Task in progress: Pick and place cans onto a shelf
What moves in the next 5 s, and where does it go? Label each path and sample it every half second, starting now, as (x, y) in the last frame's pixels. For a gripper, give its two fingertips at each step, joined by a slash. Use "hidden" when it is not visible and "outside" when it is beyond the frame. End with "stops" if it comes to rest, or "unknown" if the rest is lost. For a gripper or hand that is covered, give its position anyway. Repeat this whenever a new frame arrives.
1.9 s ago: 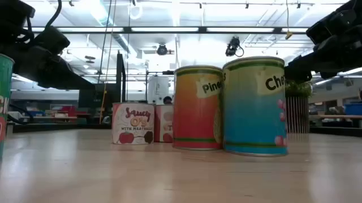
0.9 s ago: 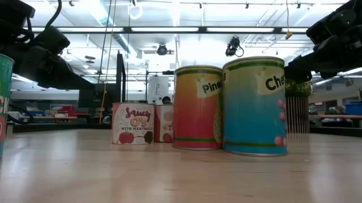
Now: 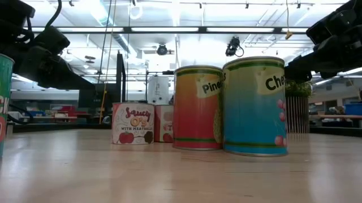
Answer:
robot's left gripper: (95, 87)/(95, 87) (95, 87)/(95, 87) (95, 87)/(95, 87) (95, 87)/(95, 87) (96, 85)/(96, 84) (99, 78)/(99, 78) (101, 18)/(101, 17) (99, 11)/(99, 9) (103, 22)/(102, 16) (108, 19)/(111, 3) (105, 9)/outside
robot's right gripper: (286, 67)/(273, 75) (286, 67)/(273, 75) (286, 67)/(273, 75) (273, 39)/(266, 53) outside/(252, 23) outside/(240, 11) (230, 18)/(230, 39) (227, 41)/(225, 55) (251, 65)/(240, 76) (283, 81)/(262, 89) (251, 108)/(236, 109)

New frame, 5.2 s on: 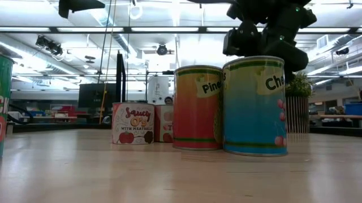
robot's left gripper: (105, 5)/outside (106, 3)/outside outside (112, 7)/outside (112, 7)/outside (113, 7)/outside (115, 6)/outside (114, 6)/outside (117, 3)/outside (116, 12)/outside (117, 12)/outside
robot's right gripper: (247, 110)/(233, 110) (242, 91)/(232, 95) (215, 69)/(214, 72) (219, 87)/(217, 89) (214, 98)/(213, 98) (223, 97)/(221, 96) (216, 78)/(215, 78) (200, 58)/(194, 66) (203, 46)/(194, 58) (210, 34)/(198, 48) (250, 36)/(225, 52)

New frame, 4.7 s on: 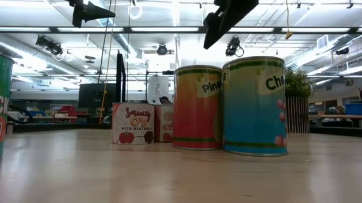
robot's left gripper: (116, 14)/outside (117, 11)/outside (117, 16)/outside (118, 24)/(124, 3) (106, 24)/outside outside outside (66, 44)/(68, 19) (102, 53)/(108, 32) stops
robot's right gripper: (222, 33)/(206, 48) (263, 40)/(236, 56) (340, 44)/(295, 67) (361, 45)/(302, 64) (322, 35)/(282, 57) (308, 42)/(275, 60) (286, 47)/(261, 62) (278, 26)/(253, 52) (304, 55)/(268, 77) (308, 85)/(264, 96) (283, 101)/(242, 107)

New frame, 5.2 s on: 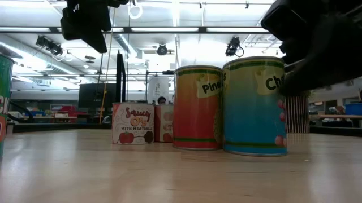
blue cherries can: (255, 106) (258, 100) (267, 76) (241, 71) (235, 82) (229, 92) (225, 99) (228, 99) (233, 100) stops
robot's left gripper: (104, 52)/(109, 31) (107, 50)/(112, 28) (113, 51)/(120, 32) (156, 31)/(162, 13) (170, 24)/(173, 13) (166, 28)/(168, 18) (162, 24)/(163, 14) (133, 19)/(134, 9) (127, 6)/outside (120, 3)/outside (126, 12)/outside
robot's right gripper: (278, 94)/(238, 104) (266, 88)/(236, 100) (281, 62)/(256, 79) (229, 63)/(233, 69) (211, 89)/(221, 90) (216, 86)/(228, 86) (204, 75)/(214, 72) (205, 91)/(211, 81) (215, 89)/(220, 79) (191, 53)/(196, 57) (203, 46)/(198, 59)

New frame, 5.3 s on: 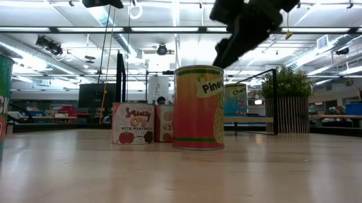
robot's left gripper: (121, 7)/outside (111, 19)/outside (95, 19)/outside (49, 17)/outside outside outside outside outside outside outside outside
robot's right gripper: (223, 65)/(211, 76) (240, 63)/(219, 73) (254, 66)/(226, 77) (257, 47)/(228, 68) (242, 19)/(221, 44) (243, 21)/(222, 44) (244, 18)/(223, 42) (246, 18)/(223, 42) (236, 28)/(219, 47) (235, 33)/(220, 49) (224, 17)/(219, 29)

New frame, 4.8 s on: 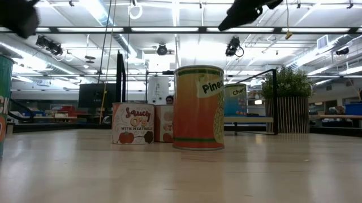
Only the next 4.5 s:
pale blue-grey can: hidden hidden (158, 22) (184, 68) hidden hidden hidden hidden hidden hidden
robot's left gripper: outside (73, 47)/(73, 22) (167, 36)/(176, 12) (183, 80)/(194, 71) (186, 97)/(193, 91) (188, 97)/(196, 90) (183, 67)/(194, 58) (171, 48)/(180, 39) (162, 25)/(167, 19) (147, 23)/(149, 20)
robot's right gripper: (228, 17)/(219, 30) (222, 20)/(219, 29) (226, 28)/(224, 35) (241, 32)/(244, 43) (229, 45)/(238, 52) (218, 43)/(226, 52) (222, 36)/(221, 48) (229, 25)/(224, 38) (228, 18)/(222, 34) (214, 22)/(210, 39)

